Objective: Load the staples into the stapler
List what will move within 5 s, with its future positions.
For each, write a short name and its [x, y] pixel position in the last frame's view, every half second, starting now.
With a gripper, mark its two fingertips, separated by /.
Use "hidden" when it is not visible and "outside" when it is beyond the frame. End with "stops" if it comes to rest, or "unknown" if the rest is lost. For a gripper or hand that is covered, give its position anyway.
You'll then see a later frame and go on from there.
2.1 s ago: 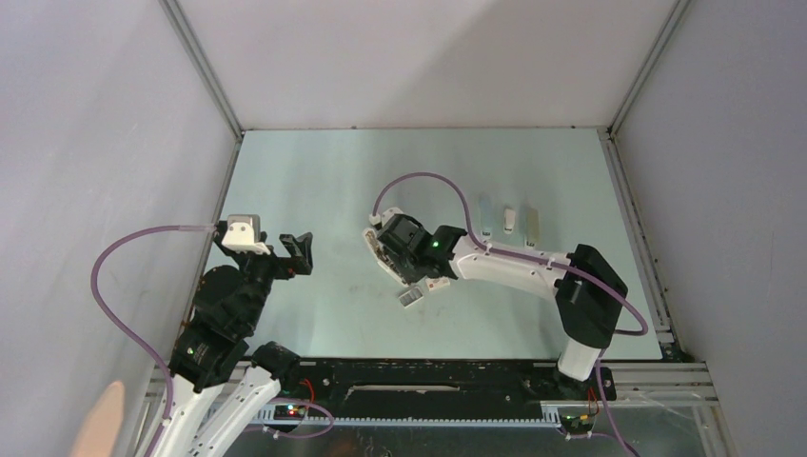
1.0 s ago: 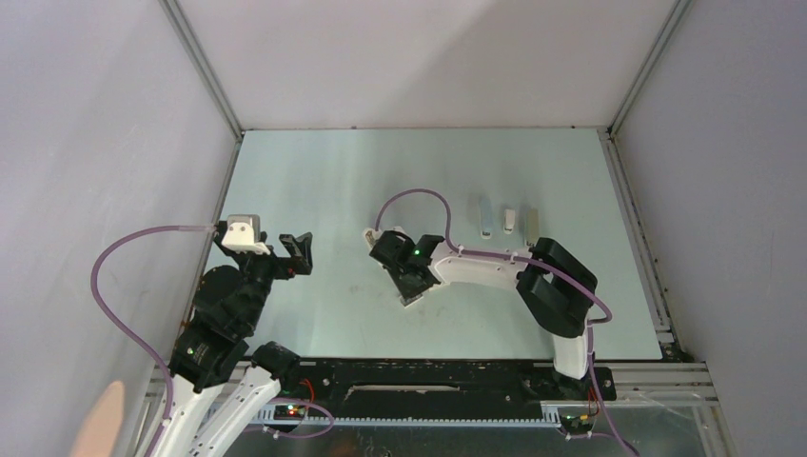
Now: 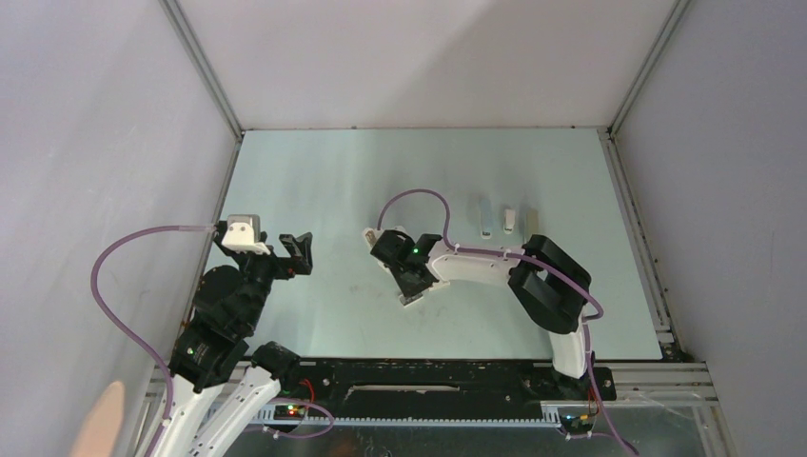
robot's right gripper: [412, 292]/[416, 289] [413, 290]/[415, 289] [397, 272]/[399, 270] [387, 258]/[389, 256] [388, 262]/[390, 260] [389, 262]/[390, 260] [391, 265]/[392, 263] [393, 266]/[395, 264] [392, 270]/[402, 259] [393, 262]/[404, 250] [396, 265]/[408, 253]

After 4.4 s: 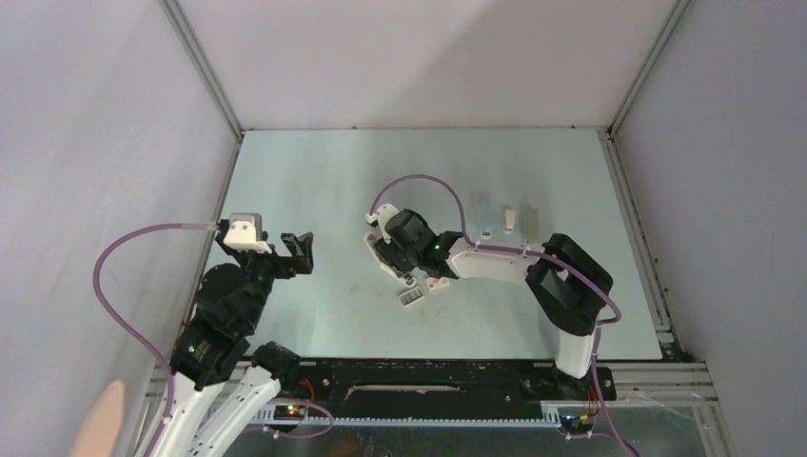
robot's left gripper: [269, 231]/[310, 232] [269, 232]/[310, 232] [272, 231]/[313, 232] [295, 235]/[332, 232] [332, 238]/[364, 231] [357, 236]/[378, 227] [366, 235]/[381, 227] [370, 237]/[378, 234] [387, 261]/[397, 258] [373, 259]/[394, 253] [306, 234]/[340, 229]
robot's right gripper: [392, 262]/[404, 251] [396, 265]/[407, 253] [401, 267]/[414, 254] [410, 284]/[422, 271] [408, 282]/[415, 274] [409, 279]/[411, 276] [407, 279]/[410, 276] [407, 279]/[409, 276] [406, 278]/[408, 275] [403, 288]/[417, 273] [403, 279]/[422, 262]

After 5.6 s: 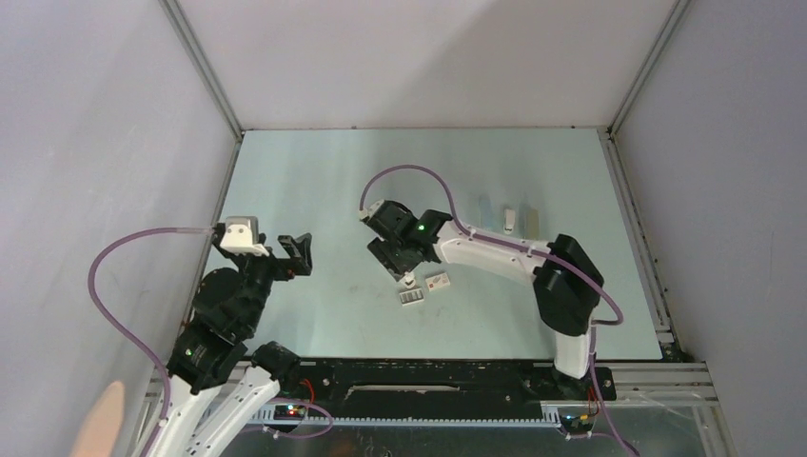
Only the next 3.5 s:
white stapler: [397, 269] [397, 269] [397, 269] [430, 243] [468, 221] stops
robot's left gripper: [267, 233]/[308, 233] [259, 234]/[300, 232] [259, 234]/[300, 232] [259, 234]/[300, 233] [259, 236]/[301, 234] [259, 236]/[300, 234] [250, 238]/[292, 235] [207, 250]/[251, 243]
robot's right gripper: [397, 271]/[412, 257] [402, 275]/[410, 267] [404, 278]/[410, 271] [415, 263]/[422, 258] [465, 228]/[473, 227] [458, 225]/[478, 223] [490, 193]/[530, 195] [584, 226]/[629, 237]

